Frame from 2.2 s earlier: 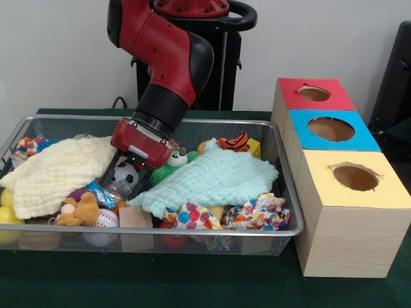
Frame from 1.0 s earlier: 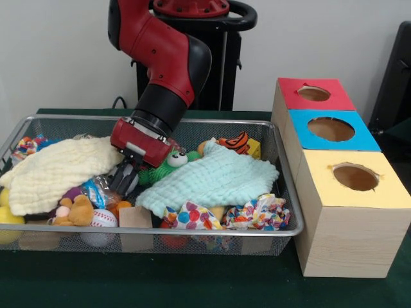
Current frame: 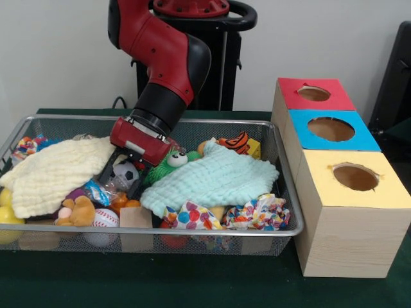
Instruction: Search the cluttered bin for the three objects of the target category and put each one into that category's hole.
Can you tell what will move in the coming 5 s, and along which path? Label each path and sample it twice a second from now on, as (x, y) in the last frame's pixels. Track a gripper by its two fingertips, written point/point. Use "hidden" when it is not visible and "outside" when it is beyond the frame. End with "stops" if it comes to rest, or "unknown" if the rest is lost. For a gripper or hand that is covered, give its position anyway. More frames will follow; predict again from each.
cream cloth: (55, 172) (55, 172) (57, 171) (61, 171) (62, 171) (63, 171) (66, 171) stops
crushed plastic bottle: (104, 191) (104, 190) (105, 184) (114, 183) (116, 185) stops
gripper: (123, 192)/(102, 181) (122, 191)/(101, 179) (116, 167)/(100, 151) (110, 139)/(96, 122) (102, 132)/(88, 115) (124, 148)/(107, 137) (130, 153)/(112, 143) (137, 153)/(118, 144) (139, 152)/(119, 142) (150, 148)/(129, 139) (161, 149)/(140, 141)

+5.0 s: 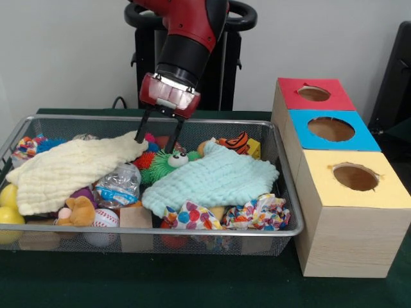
gripper: (161, 148)/(139, 140) (170, 165)/(149, 160) (173, 175)/(153, 171) (177, 180)/(158, 178) (160, 182)/(140, 179) (144, 181)/(124, 178) (148, 186)/(128, 183) (135, 179)/(115, 174) (111, 152)/(90, 142) (115, 148)/(95, 140) (117, 157)/(98, 152)

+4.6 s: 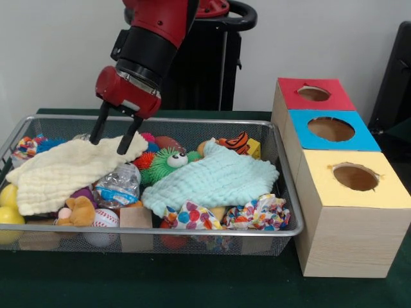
gripper: (115, 149)/(95, 142) (119, 159)/(100, 155) (132, 165)/(113, 161) (154, 165)/(136, 163) (162, 163)/(146, 160) (146, 145)/(129, 139) (129, 136)/(111, 130) (121, 143)/(103, 137) (129, 150)/(112, 146) stops

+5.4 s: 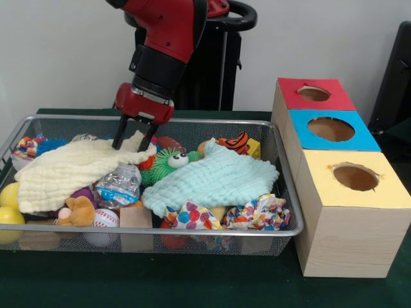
gripper: (135, 151)/(117, 147) (136, 151)/(117, 145) (146, 156)/(127, 151) (152, 161)/(133, 157) (158, 165)/(138, 161) (161, 167)/(141, 163) (162, 169)/(141, 164) (153, 167)/(132, 160) (134, 161)/(114, 153) (135, 164)/(115, 157) (138, 165)/(118, 159)

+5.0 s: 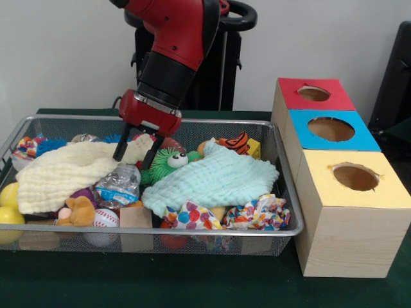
crushed plastic bottle: (117, 186) (117, 186) (117, 186) (117, 186) (116, 186) (110, 188) (108, 188) (110, 189) (113, 191) (116, 196) (117, 197)
small soccer ball: (127, 176) (127, 176) (127, 176) (127, 176) (127, 176) (126, 176) (126, 176) (126, 177) (128, 178) (131, 180) (134, 181)
gripper: (138, 165)/(118, 159) (138, 166)/(119, 160) (145, 170)/(126, 164) (152, 174)/(133, 168) (126, 169)/(107, 162) (111, 167)/(91, 159) (111, 168)/(91, 161) (114, 170)/(94, 164) (117, 174)/(97, 171) (129, 185)/(109, 183) (136, 188)/(116, 187)

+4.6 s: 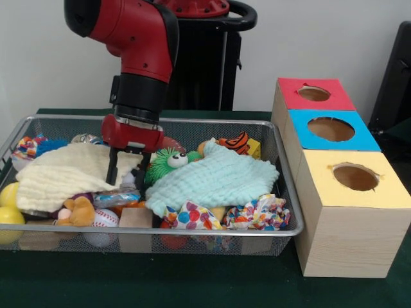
gripper: (132, 187)/(113, 185) (137, 189)/(117, 187) (137, 189)/(117, 188) (136, 194)/(115, 191) (126, 194)/(104, 189) (127, 192)/(104, 188) (130, 186)/(106, 181) (131, 184)/(105, 179) (137, 192)/(112, 186) (145, 190)/(124, 182) (138, 188)/(118, 179)

